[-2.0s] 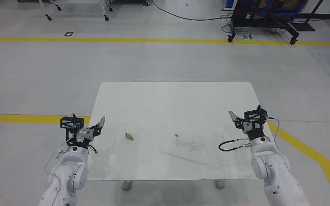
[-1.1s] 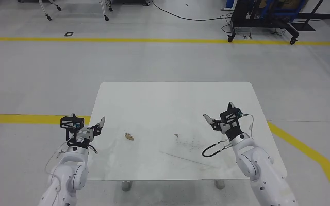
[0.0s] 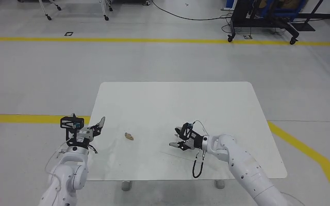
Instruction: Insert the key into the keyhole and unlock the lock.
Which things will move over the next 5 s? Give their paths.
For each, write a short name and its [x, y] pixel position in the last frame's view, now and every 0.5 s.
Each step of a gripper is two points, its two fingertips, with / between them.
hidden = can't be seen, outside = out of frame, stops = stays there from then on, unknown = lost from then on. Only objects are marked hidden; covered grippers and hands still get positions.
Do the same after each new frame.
small metal key: [176, 136] [176, 136] [178, 133] [178, 131] [178, 130] [178, 130] [178, 130] [178, 130] [181, 127] [194, 112] [202, 106]
robot's left gripper: [74, 115]/[108, 118] [74, 115]/[107, 118] [74, 115]/[107, 118] [74, 115]/[108, 118] [90, 107]/[122, 114] [149, 101]/[171, 120] [156, 109]/[173, 131] [157, 113]/[174, 135] [155, 115]/[172, 135] [148, 103]/[168, 120] [147, 93]/[169, 109]
robot's right gripper: [169, 146]/[176, 129] [174, 140]/[177, 133] [177, 134]/[177, 133] [178, 130]/[178, 130] [178, 130]/[178, 130] [178, 130]/[178, 130] [178, 130]/[178, 130] [178, 130]/[178, 130] [178, 130]/[178, 130] [190, 111]/[190, 111] [201, 106]/[201, 106]

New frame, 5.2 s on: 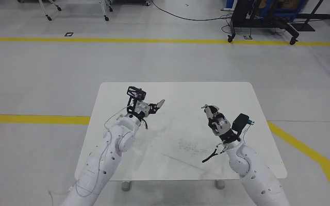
small metal key: [204, 107] [205, 103] [206, 100] [201, 98] [193, 98] [193, 99] [194, 102] [195, 104] [195, 104] [194, 102] [195, 101]
robot's left gripper: [141, 90]/[166, 102] [133, 92]/[145, 87] [163, 98]/[157, 87] [180, 97]/[174, 85] [187, 97]/[187, 94] [190, 98]/[190, 97] [192, 102]/[193, 100] [194, 104]/[194, 104] [194, 104]/[194, 104] [191, 105]/[193, 99] [193, 103]/[193, 102]
robot's right gripper: [205, 106]/[206, 106] [217, 106]/[217, 106] [213, 102]/[213, 102] [202, 95]/[202, 95] [196, 97]/[195, 97] [195, 98]/[195, 98] [195, 101]/[195, 101] [196, 104]/[196, 104] [196, 103]/[196, 103] [196, 101]/[196, 101] [197, 100]/[197, 100]

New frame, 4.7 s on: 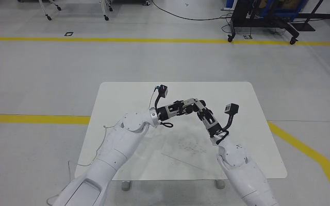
small metal key: [194, 101] [195, 101] [194, 101] [193, 101] [192, 98] [191, 104] [191, 113] [191, 117] [192, 118] [193, 119] [203, 112]
robot's left gripper: [191, 106]/[193, 99] [193, 102]/[193, 101] [193, 102]/[193, 101] [192, 102]/[193, 102] [190, 97]/[190, 97] [187, 104]/[188, 104] [189, 118]/[189, 118] [189, 117]/[189, 117] [190, 118]/[190, 118] [191, 119]/[191, 119] [186, 119]/[192, 118]
robot's right gripper: [196, 100]/[196, 100] [197, 100]/[197, 100] [195, 101]/[195, 101] [194, 102]/[194, 102] [199, 101]/[195, 106] [205, 103]/[202, 108] [206, 120]/[199, 125] [196, 115]/[193, 119] [192, 118]/[192, 118] [193, 119]/[193, 119] [204, 110]/[204, 110]

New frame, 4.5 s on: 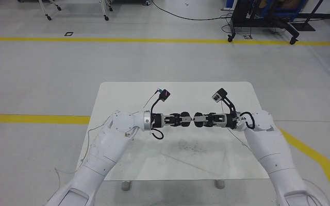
small metal key: [193, 119] [203, 112] [212, 104] [216, 101] stops
robot's left gripper: [191, 119]/[191, 119] [186, 119]/[192, 118] [187, 115]/[194, 115] [121, 113]/[142, 115] [113, 143]/[134, 142] [115, 140]/[136, 142] [108, 138]/[125, 137] [113, 139]/[129, 139] [108, 128]/[126, 129] [109, 127]/[129, 131] [135, 113]/[141, 140]
robot's right gripper: [193, 119]/[193, 119] [204, 110]/[204, 110] [218, 101]/[218, 101] stops

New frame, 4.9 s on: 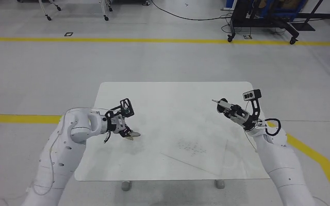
brass padlock: [129, 136] [129, 136] [129, 136] [129, 136] [129, 136] [129, 136] [129, 136] [129, 136] [130, 135] [136, 135] [140, 134]
robot's left gripper: [132, 111]/[140, 138] [125, 112]/[128, 138] [123, 110]/[127, 138] [123, 110]/[127, 138] [123, 110]/[127, 138] [126, 111]/[129, 139] [130, 119]/[123, 147] [131, 127]/[127, 143] [131, 132]/[130, 138] [134, 136]/[134, 136] [142, 134]/[142, 134]

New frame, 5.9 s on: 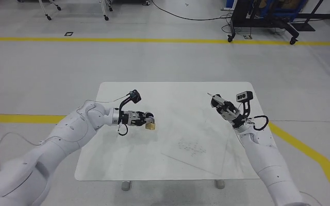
small metal key: [211, 95] [207, 94] [204, 94] [199, 97] [194, 101] [186, 104] [178, 107] [176, 109] [174, 110] [177, 111] [179, 116]
brass padlock: [150, 124] [151, 115] [153, 107] [157, 105] [161, 102] [164, 99] [164, 97] [164, 98] [163, 99] [165, 102] [169, 109]
robot's left gripper: [154, 120]/[154, 121] [157, 121]/[157, 122] [157, 103]/[157, 103] [162, 98]/[162, 98] [166, 92]/[166, 92] [165, 95]/[165, 95] [166, 92]/[166, 92] [167, 93]/[167, 93] [165, 94]/[165, 94] [170, 100]/[170, 100] [172, 105]/[172, 105]
robot's right gripper: [213, 95]/[213, 95] [213, 94]/[213, 94] [206, 94]/[206, 94] [194, 101]/[194, 101] [195, 101]/[195, 101] [180, 107]/[180, 108] [181, 106]/[181, 106] [176, 108]/[176, 108] [178, 109]/[178, 109] [177, 110]/[177, 110] [181, 116]/[181, 116]

